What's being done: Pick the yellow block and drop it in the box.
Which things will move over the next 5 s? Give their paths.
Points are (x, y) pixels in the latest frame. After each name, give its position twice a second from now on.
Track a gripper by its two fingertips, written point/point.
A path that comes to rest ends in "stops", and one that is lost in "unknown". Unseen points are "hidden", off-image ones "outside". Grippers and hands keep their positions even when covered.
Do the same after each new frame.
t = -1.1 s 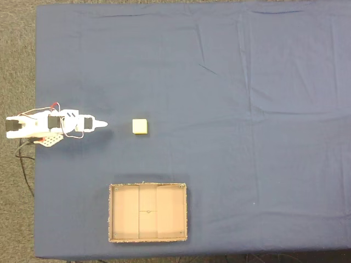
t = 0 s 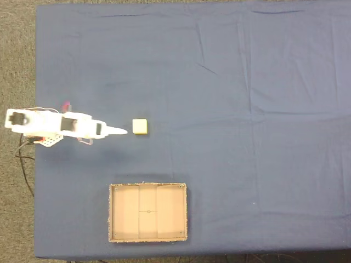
yellow block: (140, 127) (140, 127) (141, 125) (118, 155) (128, 176) (138, 197) (148, 218) stops
gripper: (112, 133)/(95, 135) (130, 128)/(111, 131) (136, 127)/(127, 129) (121, 156)/(114, 158) (134, 224)/(126, 221) (138, 210)/(121, 207) (115, 125)/(115, 125) (109, 123)/(109, 123) stops

